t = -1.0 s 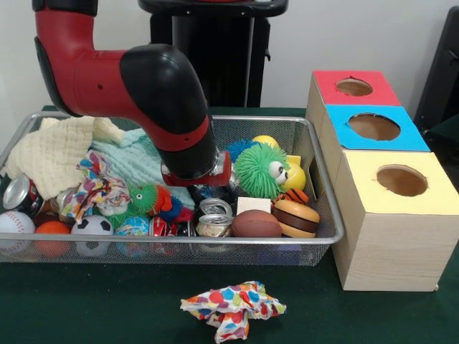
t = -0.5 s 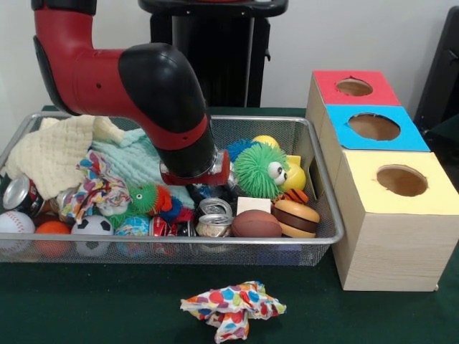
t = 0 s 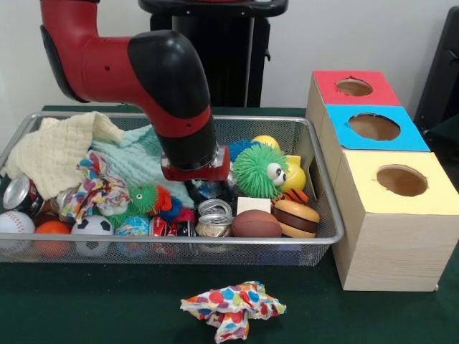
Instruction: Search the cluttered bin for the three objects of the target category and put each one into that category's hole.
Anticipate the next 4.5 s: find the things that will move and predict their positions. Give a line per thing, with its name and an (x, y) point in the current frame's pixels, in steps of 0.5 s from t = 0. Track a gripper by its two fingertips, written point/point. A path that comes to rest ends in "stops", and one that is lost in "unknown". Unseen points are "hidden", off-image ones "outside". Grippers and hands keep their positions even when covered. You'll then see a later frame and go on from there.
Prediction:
green spiky ball with eyes: (260, 171) (252, 178) (251, 178) (249, 181) (246, 186) stops
light blue cloth: (142, 163) (143, 163) (143, 163) (144, 163) (146, 159) (148, 157) (148, 156) (148, 156) (151, 157) (152, 158)
crushed clear plastic bottle: (213, 184) (214, 178) (214, 178) (214, 168) (215, 151) (217, 145) (219, 145) (219, 144) (217, 149) (216, 150)
crushed silver can: (227, 178) (219, 176) (219, 176) (217, 172) (217, 169) stops
gripper: (220, 202)/(197, 203) (203, 201)/(202, 201) (202, 201)/(202, 201) (200, 194)/(200, 194) (194, 158)/(194, 158) (201, 137)/(201, 137) (207, 138)/(207, 138) (208, 138)/(208, 138) (206, 126)/(206, 126) (203, 95)/(203, 95)

